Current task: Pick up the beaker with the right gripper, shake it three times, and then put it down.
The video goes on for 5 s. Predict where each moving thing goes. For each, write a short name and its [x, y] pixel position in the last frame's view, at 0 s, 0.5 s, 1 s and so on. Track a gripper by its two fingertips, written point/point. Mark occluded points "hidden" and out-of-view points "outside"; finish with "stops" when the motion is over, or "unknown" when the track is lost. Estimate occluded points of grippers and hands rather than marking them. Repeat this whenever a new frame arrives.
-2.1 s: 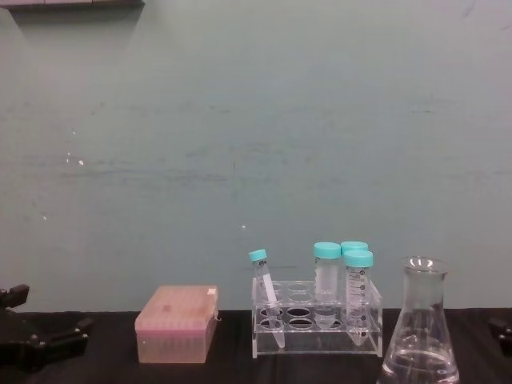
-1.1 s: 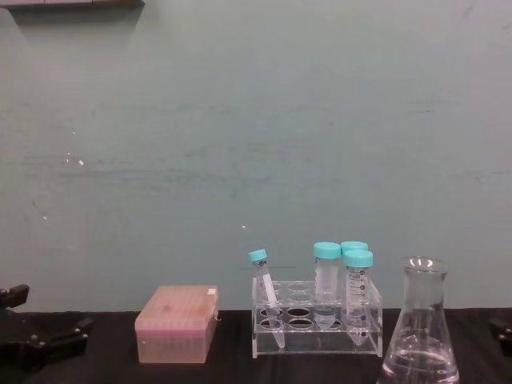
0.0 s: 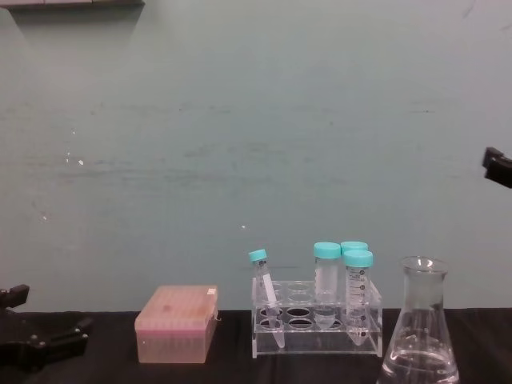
clear conical flask with liquid: [421, 333] [421, 333] [421, 333] [421, 333] [421, 333] [421, 333] [421, 333] [422, 333] [427, 330] [435, 318] [434, 317]
robot's right gripper: [509, 134]/outside [442, 196]/[500, 188] [429, 254]/[487, 240] [418, 272]/[476, 258] [403, 282]/[461, 269] [400, 282]/[457, 268] [403, 280]/[452, 269] [413, 277]/[441, 271] [418, 266]/[446, 260] [427, 223]/[454, 217] [428, 228]/[456, 222]

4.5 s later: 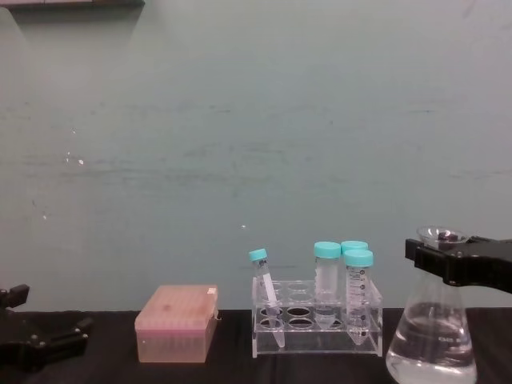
clear conical flask with liquid: [435, 317] [434, 318] [421, 318] [411, 319] [413, 312] [448, 296] [488, 274] [493, 268] [477, 286] [451, 310] [447, 315]
robot's right gripper: [427, 224]/[455, 218] [429, 227]/[456, 223] [442, 216]/[467, 227] [451, 218]/[471, 239] [447, 215]/[466, 239] [442, 199]/[470, 193] [457, 206]/[479, 181] [463, 218]/[480, 187] [448, 211]/[472, 189] [433, 219]/[460, 208] [429, 233]/[456, 226]

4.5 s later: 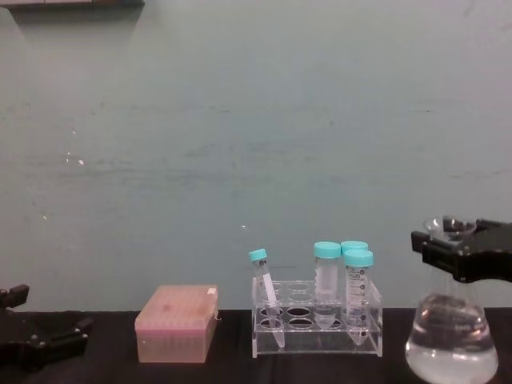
clear conical flask with liquid: [451, 310] [447, 315] [443, 320] [438, 321] [410, 315] [397, 304] [421, 305] [482, 305] [491, 270] [486, 275] [462, 286]
robot's right gripper: [433, 216]/[461, 205] [429, 233]/[457, 225] [427, 233]/[454, 225] [428, 229]/[456, 225] [435, 205]/[458, 220] [449, 191]/[462, 219] [447, 188]/[468, 203] [453, 224]/[476, 203] [459, 223]/[475, 189] [453, 228]/[469, 194] [431, 207]/[455, 183]

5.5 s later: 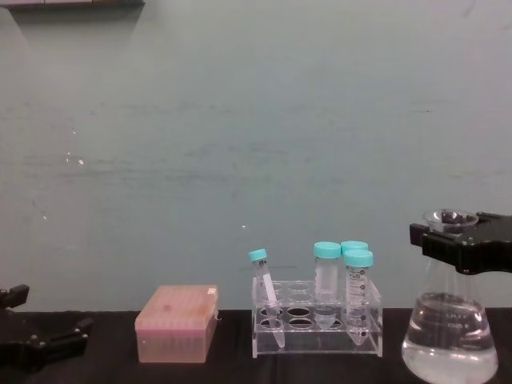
clear conical flask with liquid: [450, 306] [447, 314] [448, 313] [434, 310] [407, 305] [413, 299] [452, 293] [481, 272] [492, 254] [485, 276] [451, 301]
robot's right gripper: [432, 209]/[459, 198] [430, 220]/[458, 211] [431, 219]/[458, 210] [430, 206]/[457, 204] [445, 188]/[464, 211] [453, 185]/[466, 215] [436, 196]/[463, 199] [451, 200]/[474, 173] [462, 198]/[480, 164] [455, 199]/[478, 172] [436, 196]/[463, 186]

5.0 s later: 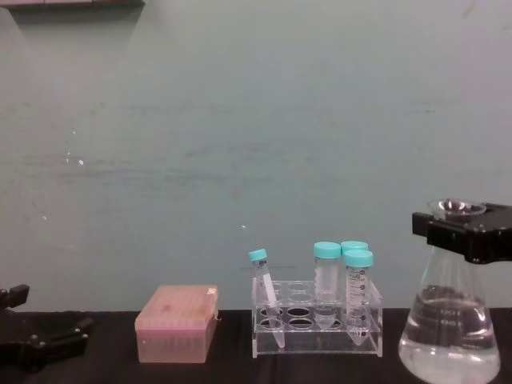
clear conical flask with liquid: [451, 301] [450, 310] [446, 310] [441, 310] [442, 317] [439, 310] [426, 327] [422, 330] [418, 331] [414, 332] [410, 333]
robot's right gripper: [436, 196]/[463, 186] [432, 210]/[459, 200] [432, 209]/[459, 199] [424, 212]/[452, 204] [429, 221]/[457, 215] [428, 212]/[454, 204] [414, 239]/[439, 234] [412, 246]/[437, 241] [406, 246]/[431, 241] [400, 249]/[425, 245] [399, 252]/[424, 247]

